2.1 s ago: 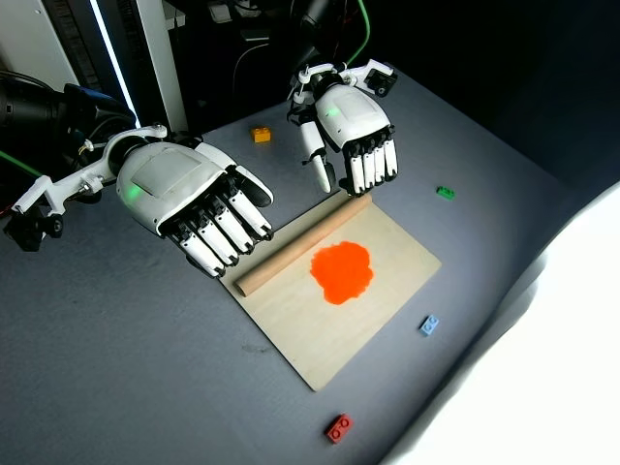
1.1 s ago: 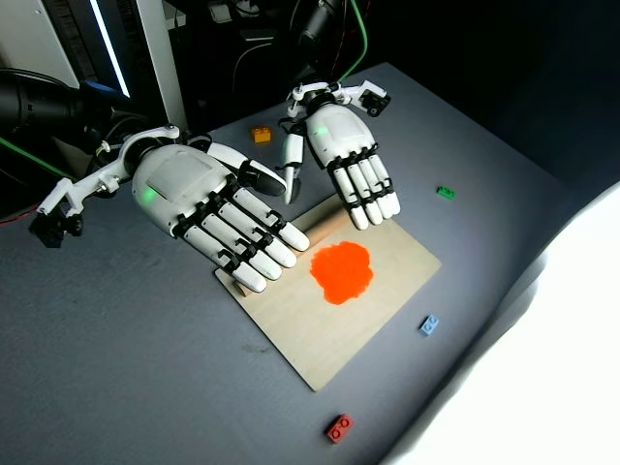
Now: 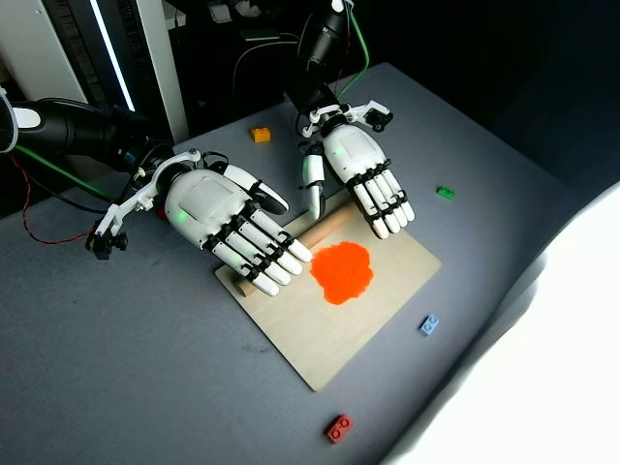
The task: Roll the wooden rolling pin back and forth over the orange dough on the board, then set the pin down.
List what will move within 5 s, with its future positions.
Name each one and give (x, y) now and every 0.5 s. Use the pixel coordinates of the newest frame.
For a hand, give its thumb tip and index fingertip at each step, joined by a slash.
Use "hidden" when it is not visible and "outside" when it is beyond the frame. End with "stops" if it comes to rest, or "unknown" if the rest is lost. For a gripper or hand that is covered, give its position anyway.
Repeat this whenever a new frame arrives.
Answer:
left robot hand: (287, 210)/(310, 259) (284, 223)/(311, 265) (284, 229)/(311, 270) (280, 232)/(308, 273) (276, 232)/(305, 271) (275, 234)/(305, 274) (275, 240)/(304, 282) (281, 247)/(309, 290) (295, 236)/(325, 278) (300, 241)/(329, 285) (302, 239)/(332, 282)
right robot hand: (316, 218)/(384, 237) (322, 219)/(383, 238) (322, 221)/(381, 242) (321, 223)/(381, 243) (321, 222)/(381, 242) (322, 221)/(381, 242) (322, 222)/(381, 243) (323, 223)/(382, 245) (322, 223)/(380, 245) stops

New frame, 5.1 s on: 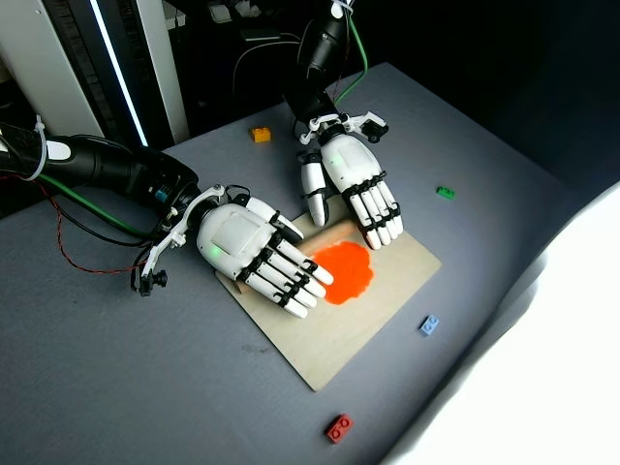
wooden rolling pin: (309, 248) (310, 249) (311, 251) (313, 254) (316, 258) (318, 263) (322, 267) (325, 269) (329, 273) (333, 276) (336, 279)
left robot hand: (302, 238)/(332, 282) (304, 240)/(334, 284) (305, 241)/(335, 285) (308, 245)/(338, 290) (311, 249)/(342, 294) (314, 254)/(346, 299) (317, 258)/(349, 304) (320, 261)/(353, 307) (325, 264)/(357, 312) (325, 269)/(358, 317) (328, 273)/(362, 320)
right robot hand: (321, 225)/(376, 248) (320, 227)/(376, 250) (320, 229)/(376, 252) (321, 232)/(378, 255) (324, 235)/(382, 257) (326, 239)/(385, 260) (331, 242)/(391, 263) (332, 244)/(391, 264) (335, 248)/(396, 267) (340, 252)/(401, 271) (342, 255)/(404, 273)

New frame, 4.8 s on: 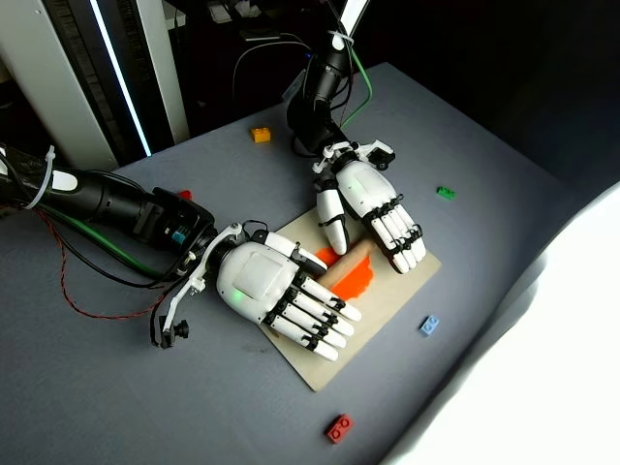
wooden rolling pin: (334, 277) (338, 283) (340, 285) (342, 288) (344, 291) (345, 292) (346, 294) (347, 295) (350, 297) (353, 302) (354, 305)
left robot hand: (326, 270)/(359, 318) (331, 276)/(365, 325) (334, 279)/(368, 328) (336, 282)/(371, 332) (339, 285)/(374, 336) (340, 286)/(375, 338) (341, 288)/(376, 340) (341, 290)/(377, 342) (344, 294)/(379, 345) (348, 298)/(383, 353) (349, 300)/(383, 357)
right robot hand: (342, 254)/(404, 272) (343, 256)/(405, 274) (345, 258)/(407, 277) (346, 261)/(409, 279) (348, 264)/(411, 282) (348, 268)/(411, 287) (348, 273)/(412, 292) (348, 276)/(413, 296) (351, 279)/(416, 298) (355, 282)/(420, 301) (357, 284)/(422, 304)

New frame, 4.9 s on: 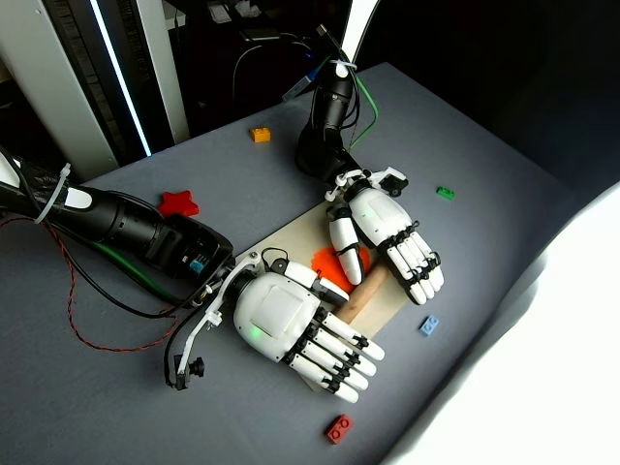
wooden rolling pin: (354, 304) (355, 306) (356, 308) (356, 309) (356, 309) (355, 308) (354, 307) (351, 305) (347, 303) (343, 299) (338, 293)
left robot hand: (349, 299)/(383, 357) (349, 302)/(383, 359) (349, 304)/(383, 361) (349, 306)/(383, 363) (349, 306)/(383, 363) (348, 305)/(378, 361) (348, 304)/(374, 358) (343, 301)/(369, 353) (338, 296)/(364, 348) (332, 291)/(358, 341) (327, 283)/(352, 333)
right robot hand: (356, 284)/(421, 303) (358, 285)/(422, 306) (359, 287)/(423, 308) (359, 287)/(423, 310) (357, 286)/(418, 310) (356, 283)/(412, 308) (354, 280)/(406, 306) (348, 274)/(400, 300) (342, 267)/(393, 294) (337, 260)/(388, 287) (334, 255)/(384, 282)

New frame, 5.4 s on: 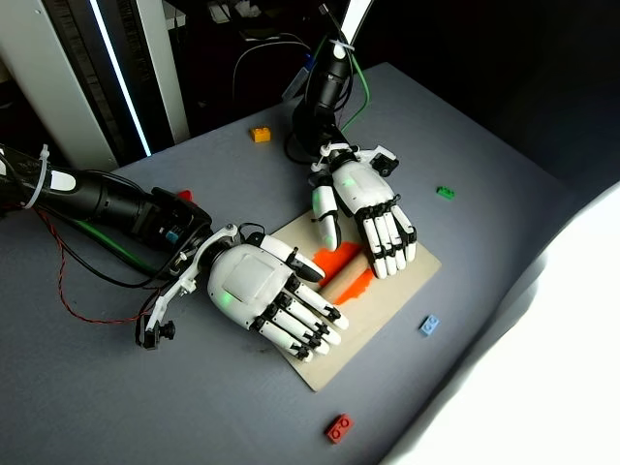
wooden rolling pin: (334, 289) (330, 283) (327, 278) (323, 274) (318, 270) (314, 266) (312, 264) (309, 262) stops
left robot hand: (324, 277)/(347, 325) (321, 273)/(344, 320) (318, 269)/(342, 315) (314, 266)/(338, 311) (310, 263)/(334, 307) (307, 261)/(329, 304) (303, 259)/(326, 302) (299, 256)/(323, 299) stops
right robot hand: (332, 250)/(382, 277) (328, 244)/(377, 271) (323, 238)/(373, 265) (319, 233)/(368, 260) (314, 229)/(363, 256) (310, 226)/(358, 254) (309, 224)/(356, 253) (308, 222)/(354, 252) stops

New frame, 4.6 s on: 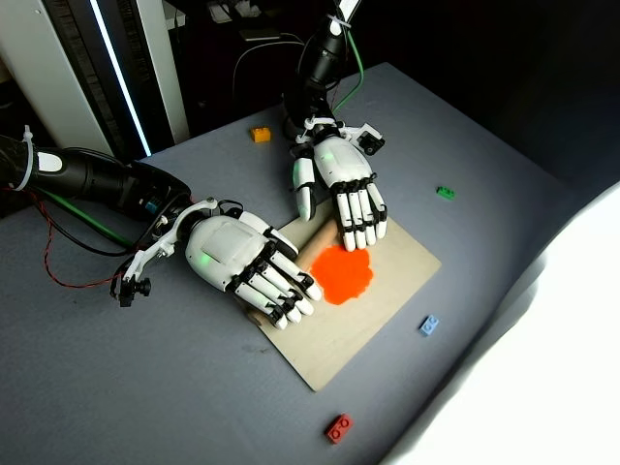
left robot hand: (297, 255)/(320, 297) (298, 255)/(321, 298) (299, 255)/(322, 299) (300, 256)/(323, 299) (301, 256)/(323, 299) (302, 256)/(325, 299) (304, 255)/(328, 299) (308, 254)/(331, 298) (310, 255)/(333, 299) (313, 253)/(337, 298) (315, 252)/(341, 298)
right robot hand: (306, 219)/(350, 250) (306, 219)/(350, 251) (307, 219)/(350, 251) (308, 220)/(351, 253) (304, 222)/(348, 259) (319, 224)/(366, 261) (336, 220)/(385, 260) (341, 216)/(392, 260) (343, 213)/(394, 260) (342, 209)/(394, 258) (343, 205)/(396, 255)

